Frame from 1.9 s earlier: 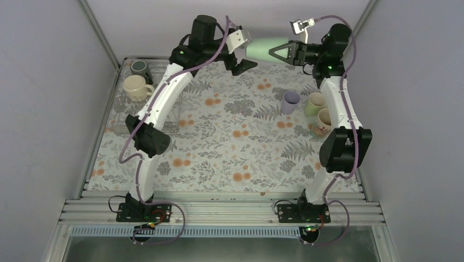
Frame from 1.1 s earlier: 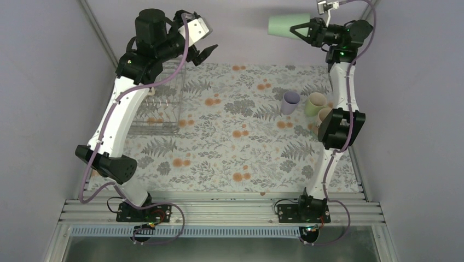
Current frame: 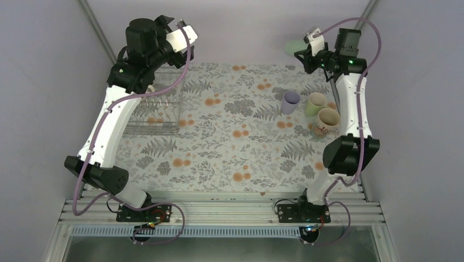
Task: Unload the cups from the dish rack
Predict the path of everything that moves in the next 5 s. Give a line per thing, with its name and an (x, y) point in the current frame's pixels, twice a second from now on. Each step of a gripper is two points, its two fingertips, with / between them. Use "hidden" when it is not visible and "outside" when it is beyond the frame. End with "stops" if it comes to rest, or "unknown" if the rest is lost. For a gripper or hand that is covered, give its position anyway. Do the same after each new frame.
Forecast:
mint green tumbler: (298, 49) (300, 113) hidden hidden (297, 128) stops
robot's left gripper: (173, 20)/(192, 46) (168, 34)/(185, 59) (165, 44)/(182, 67) (160, 48)/(177, 71) (148, 44)/(168, 65) (145, 55)/(161, 74) (139, 58)/(147, 78) (147, 70)/(150, 88) (150, 81)/(152, 94) (149, 84)/(150, 88) (150, 84)/(151, 86)
robot's right gripper: (297, 54)/(297, 53) (296, 116)/(297, 116) (294, 138)/(294, 138) (287, 139)/(292, 131) (284, 104)/(299, 87) (257, 83)/(274, 65) (236, 109)/(246, 90) (237, 114)/(246, 96) (237, 120)/(246, 102) stops

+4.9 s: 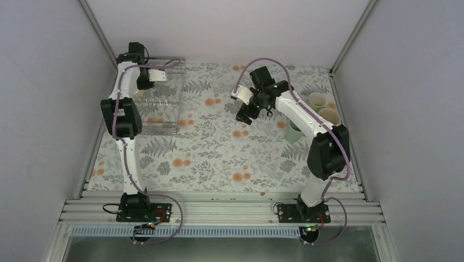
cream mug: (138, 87) (141, 82) (181, 54) (211, 60) (226, 65) (230, 63) (236, 56) (242, 78) (250, 98) (255, 100) (255, 100)
robot's left gripper: (150, 83)/(150, 86) (154, 74)/(154, 77) (185, 34)/(187, 38) (214, 42)/(215, 46) (229, 46)/(229, 50) (233, 46)/(233, 50) (226, 34)/(227, 65) (184, 23)/(197, 54) (132, 30)/(151, 53) (128, 42)/(144, 63) (130, 46)/(144, 67)
robot's right gripper: (237, 119)/(246, 101) (235, 112)/(246, 94) (227, 68)/(241, 47) (234, 84)/(237, 64) (231, 83)/(231, 67) (230, 73)/(230, 71) (234, 67)/(235, 66) (245, 81)/(246, 80) (250, 106)/(251, 105) (255, 106)/(255, 105) (255, 109)/(258, 104)

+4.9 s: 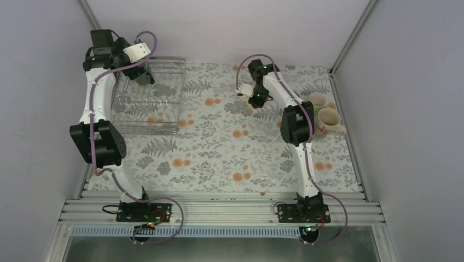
dark grey-green mug: (142, 72) (142, 72) (142, 72) (142, 72) (142, 72) (142, 74) (141, 77) (138, 64) (163, 60) (201, 60) (214, 65)
robot's left gripper: (130, 47)/(144, 68) (127, 48)/(142, 69) (139, 66)/(142, 86) (144, 65)/(141, 80) (157, 75)/(152, 87) (152, 76)/(148, 84) (149, 80)/(148, 81) (150, 68)/(149, 70) (159, 25)/(160, 28) (201, 42)/(201, 45) (214, 45)/(214, 49)
robot's right gripper: (256, 107)/(257, 105) (254, 107)/(262, 92) (246, 102)/(255, 82) (244, 112)/(250, 91) (243, 114)/(250, 94) (242, 114)/(249, 95) (242, 114)/(249, 95) (241, 111)/(249, 92) (237, 100)/(246, 80) (231, 82)/(242, 61) (232, 69)/(244, 47)

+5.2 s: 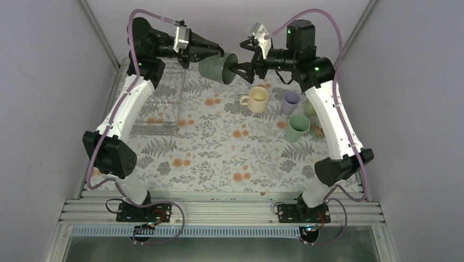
dark grey-green mug: (218, 67) (223, 69) (223, 69) (224, 68) (227, 72) (239, 93) (256, 123) (257, 129) stops
robot's left gripper: (218, 47)/(218, 51) (224, 49)/(224, 52) (225, 49)/(224, 52) (225, 46)/(225, 50) (225, 34)/(222, 65) (197, 17)/(208, 49) (139, 17)/(161, 38) (125, 43)/(149, 59) (130, 60)/(153, 75) (126, 106)/(151, 115) (121, 125)/(148, 127)
robot's right gripper: (230, 68)/(242, 45) (231, 61)/(236, 52) (232, 60)/(235, 55) (234, 57)/(234, 56) (235, 62)/(235, 61) (247, 96)/(247, 95) (266, 122)/(266, 122) (262, 122)/(263, 120) (257, 124)/(265, 111) (274, 128)/(295, 110) (287, 134)/(313, 130)

